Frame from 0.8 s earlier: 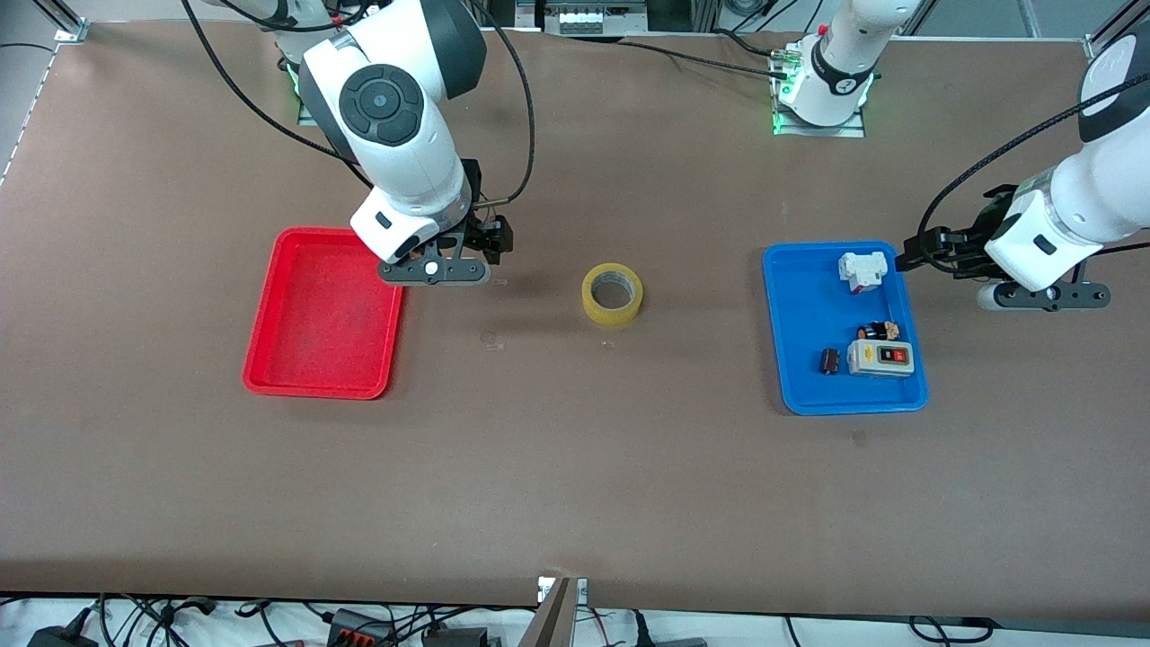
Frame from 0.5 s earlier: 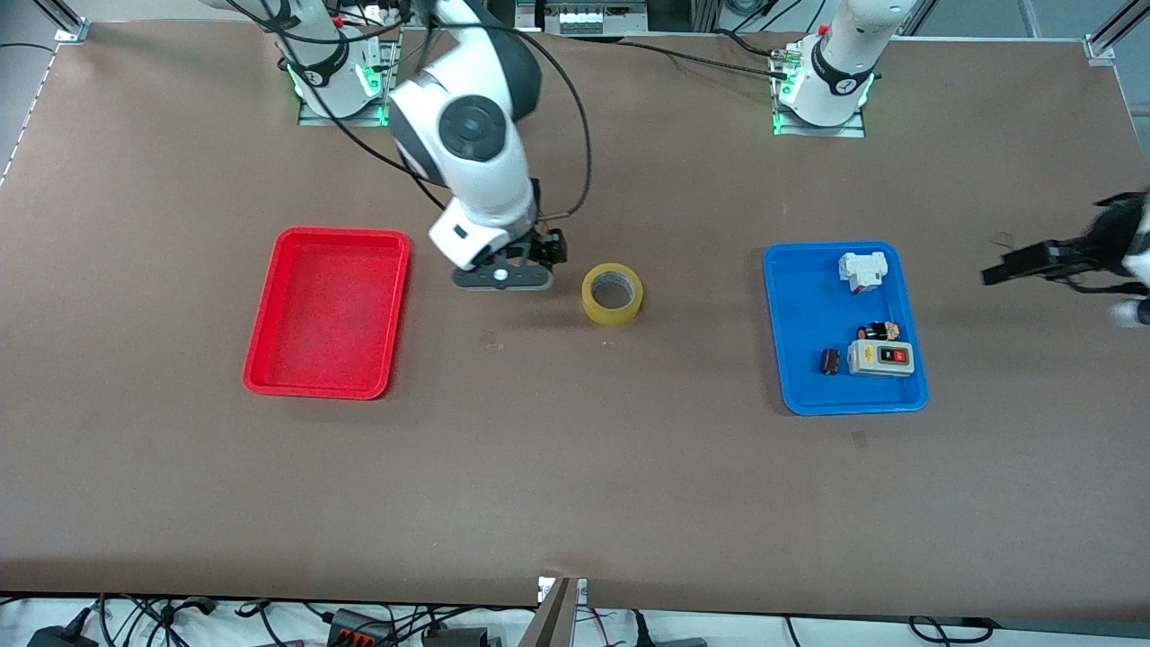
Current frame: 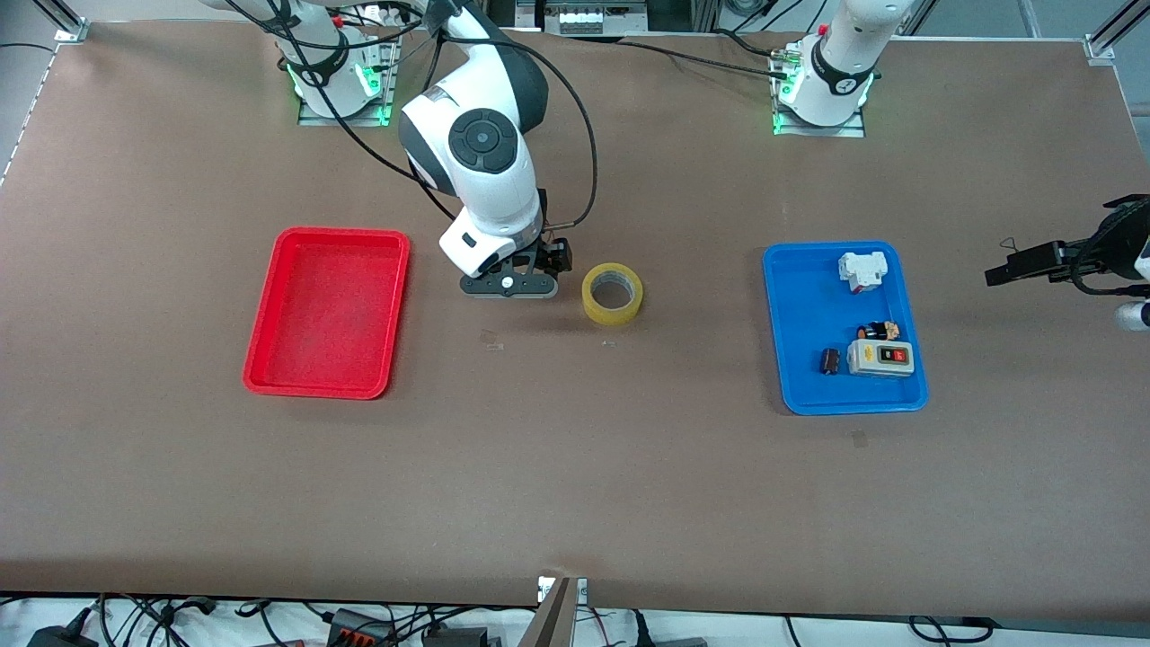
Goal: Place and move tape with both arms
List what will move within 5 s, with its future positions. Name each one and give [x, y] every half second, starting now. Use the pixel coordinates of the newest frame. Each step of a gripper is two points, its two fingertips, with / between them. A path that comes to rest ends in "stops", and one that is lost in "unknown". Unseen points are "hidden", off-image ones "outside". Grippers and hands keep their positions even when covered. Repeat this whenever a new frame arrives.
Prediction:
yellow tape roll: [613, 295] [613, 295] [613, 295] [613, 295] [613, 295] [608, 295] [601, 296] [507, 309] [380, 314] [321, 308] [331, 313]
robot's left gripper: [997, 277]/[1057, 274] [1005, 277]/[1065, 273] [1008, 274]/[1068, 270] [1004, 267]/[1067, 257] [1003, 209]/[1075, 202] [956, 220]/[1030, 220] [948, 213]/[1020, 216] [945, 220]/[1017, 224] [945, 231]/[1016, 235] stops
robot's right gripper: [494, 273]/[548, 274] [525, 273]/[577, 272] [563, 281]/[610, 280] [566, 284]/[612, 282] [565, 285]/[610, 282] [575, 292]/[592, 291] [577, 294]/[590, 293] [474, 307]/[488, 309] [317, 314]/[331, 315] [280, 307]/[294, 307] [293, 313]/[308, 313]

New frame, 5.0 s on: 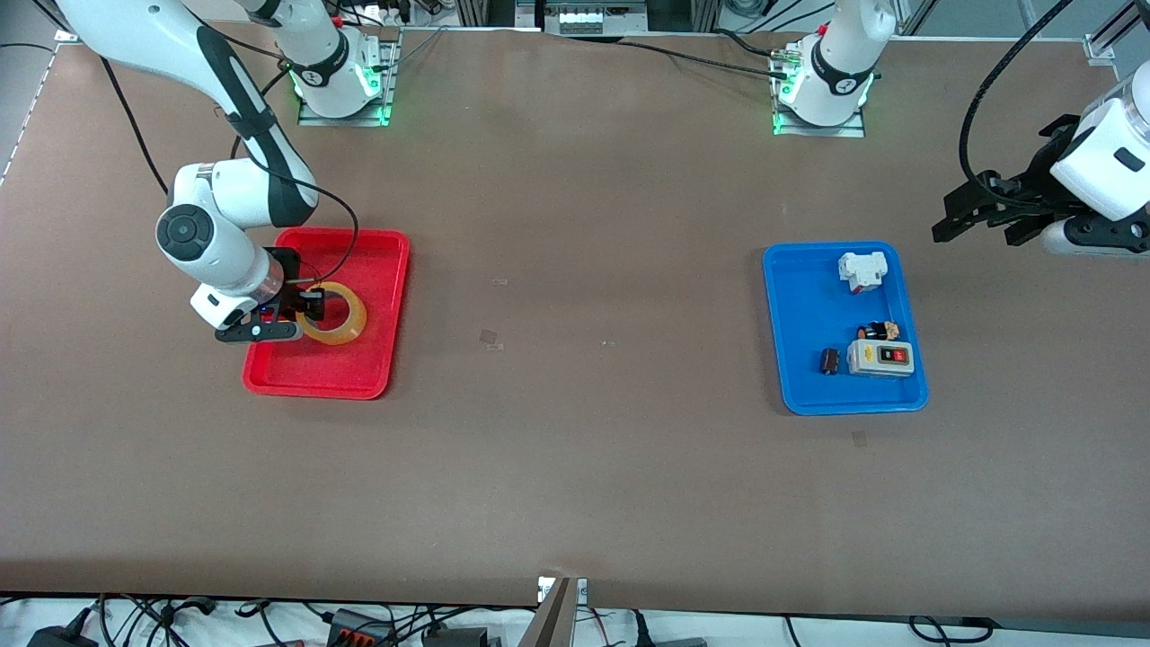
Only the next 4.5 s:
robot's right gripper: [293, 313]/[308, 313] [264, 321]/[311, 318] [190, 317]/[251, 317] [115, 259]/[191, 264] [102, 205]/[181, 210] [76, 170]/[157, 179] [92, 176]/[170, 182] [95, 176]/[172, 181] [101, 182]/[176, 188] [100, 188]/[176, 194]

